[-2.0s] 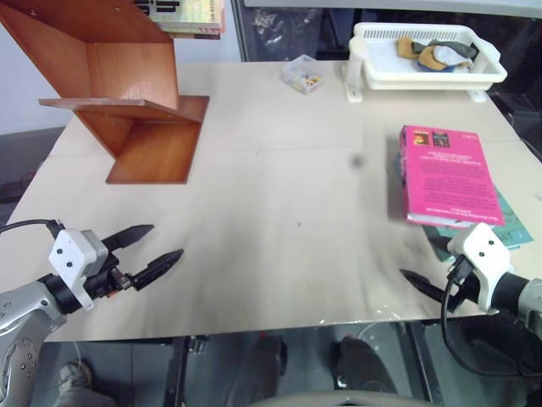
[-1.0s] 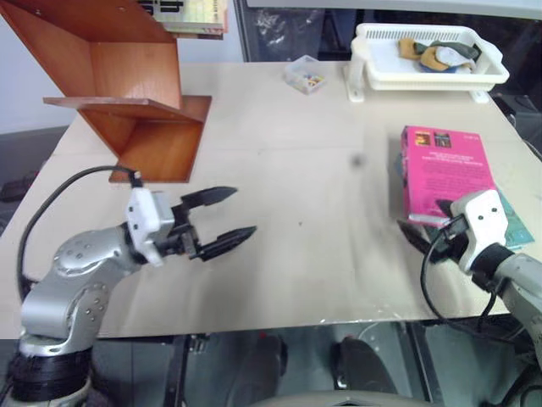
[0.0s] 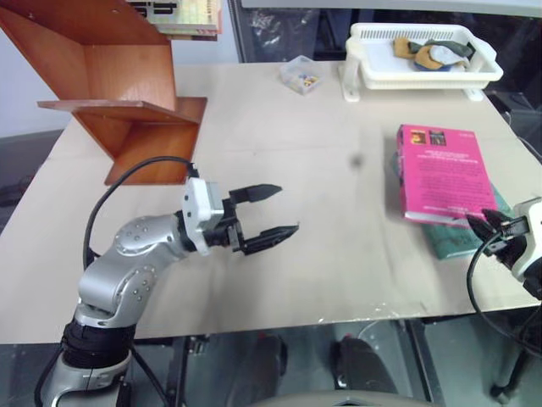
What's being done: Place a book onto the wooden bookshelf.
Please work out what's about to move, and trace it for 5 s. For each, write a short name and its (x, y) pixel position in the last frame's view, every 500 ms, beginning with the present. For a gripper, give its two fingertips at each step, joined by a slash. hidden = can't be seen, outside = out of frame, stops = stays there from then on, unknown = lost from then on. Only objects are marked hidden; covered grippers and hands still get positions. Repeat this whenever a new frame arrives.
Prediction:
pink book: (445, 174) (444, 173) (443, 172) (433, 170) (428, 170) (419, 170) (424, 170) (423, 172) (424, 174) (426, 175) (431, 176)
left gripper: (282, 188)/(300, 226) (281, 188)/(299, 227) (277, 192)/(297, 230) (272, 189)/(294, 226) (272, 189)/(294, 226) (270, 191)/(292, 227) (273, 187)/(296, 224) (283, 180)/(301, 209) (317, 167)/(334, 180) (376, 178)/(386, 166) (393, 185)/(399, 177)
right gripper: (466, 215)/(482, 209) (475, 199)/(479, 196) (476, 181)/(478, 176) (465, 180)/(467, 176) (455, 171)/(456, 167) (451, 174)/(452, 170) (464, 176)/(468, 170) (463, 227)/(505, 201) (407, 261)/(451, 237) (390, 253)/(437, 233) (389, 250)/(437, 229)

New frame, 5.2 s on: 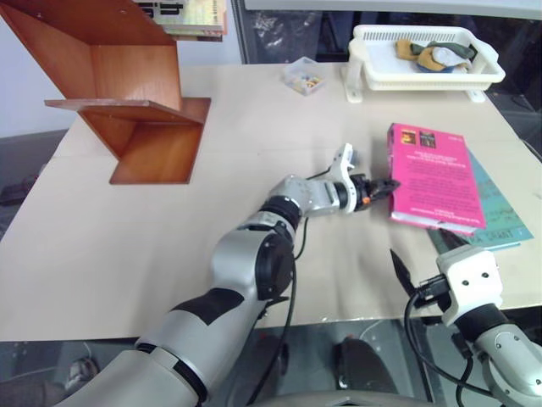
pink book: (434, 177) (434, 177) (430, 172) (432, 177) (431, 178) (430, 178) (429, 177) (425, 174) (424, 173) (422, 172) (406, 175)
teal book: (461, 197) (461, 197) (461, 197) (461, 197) (461, 197) (461, 197) (459, 196) (453, 191) (452, 190) (450, 189) (436, 192)
left gripper: (395, 188)/(401, 183) (395, 188)/(401, 184) (392, 184)/(398, 180) (394, 186)/(401, 176) (391, 184)/(398, 169) (390, 183)/(398, 165) (382, 172)/(392, 161) (322, 146)/(332, 159) (305, 170)/(314, 200) (300, 167)/(305, 215) (293, 170)/(300, 216)
right gripper: (390, 248)/(439, 228) (396, 250)/(445, 229) (404, 251)/(455, 230) (393, 243)/(442, 225) (378, 234)/(427, 221) (378, 218)/(429, 206) (406, 187)/(458, 177) (484, 151)/(517, 144) (508, 175)/(514, 167) (480, 186)/(485, 180) (462, 191)/(466, 185)

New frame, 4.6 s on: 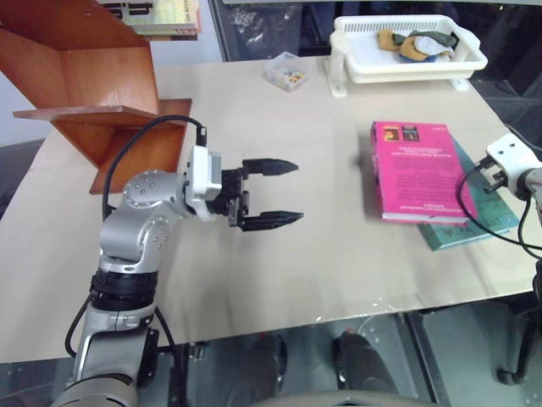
pink book: (422, 172) (404, 176) (386, 180) (375, 185) (382, 186) (384, 187) (384, 187) (370, 179) (355, 171) (305, 146) (223, 96)
teal book: (449, 189) (434, 192) (419, 195) (408, 200) (414, 202) (415, 203) (415, 203) (414, 203) stops
left gripper: (299, 167)/(304, 215) (292, 170)/(299, 216) (285, 173)/(294, 218) (280, 176)/(290, 218) (289, 175)/(300, 187) (322, 185)/(329, 178) (359, 197)/(363, 179) (346, 191)/(350, 175) (331, 186)/(334, 171) (285, 161)/(288, 147) (204, 107)/(203, 90)
right gripper: (478, 188)/(483, 182) (459, 191)/(463, 186) (441, 194)/(444, 189) (452, 188)/(457, 182) (426, 210)/(458, 184) (400, 239)/(443, 208) (386, 260)/(431, 232) (378, 247)/(421, 220) (369, 235)/(410, 208) (360, 222)/(397, 190) (350, 203)/(382, 167)

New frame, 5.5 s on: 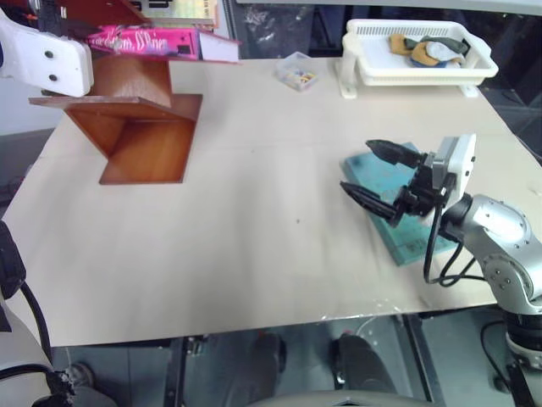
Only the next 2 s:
pink book: (135, 44) (102, 79) (85, 79) (95, 88) (98, 93)
teal book: (410, 201) (403, 199) (398, 196) (402, 199) (404, 199)
left gripper: (119, 49)/(113, 30) (92, 87)/(87, 67) (69, 94)/(62, 62) (41, 94)/(18, 56) (173, 167)/(195, 178)
right gripper: (340, 182)/(366, 142) (319, 178)/(339, 131) (311, 179)/(329, 132) (317, 185)/(335, 141) (350, 218)/(372, 181)

